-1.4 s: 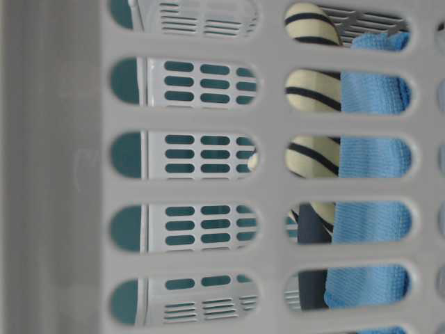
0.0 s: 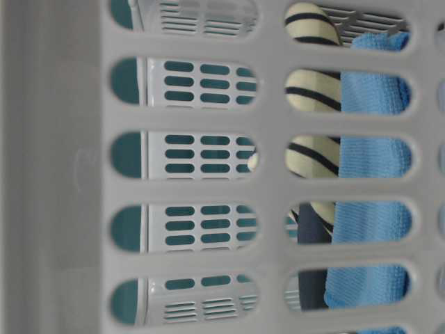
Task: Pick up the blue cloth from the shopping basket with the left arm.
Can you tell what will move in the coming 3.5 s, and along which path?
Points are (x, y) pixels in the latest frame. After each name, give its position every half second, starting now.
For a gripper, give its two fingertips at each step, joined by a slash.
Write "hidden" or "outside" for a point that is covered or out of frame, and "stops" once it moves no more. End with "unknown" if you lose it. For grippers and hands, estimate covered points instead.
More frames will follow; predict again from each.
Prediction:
blue cloth: (373, 189) (373, 189) (375, 190) (353, 187) (240, 171) hidden hidden hidden
black robot gripper: outside (203, 209)/(192, 177) (294, 212)/(285, 176) (385, 209)/(379, 171) (264, 177)/(257, 156) outside outside outside

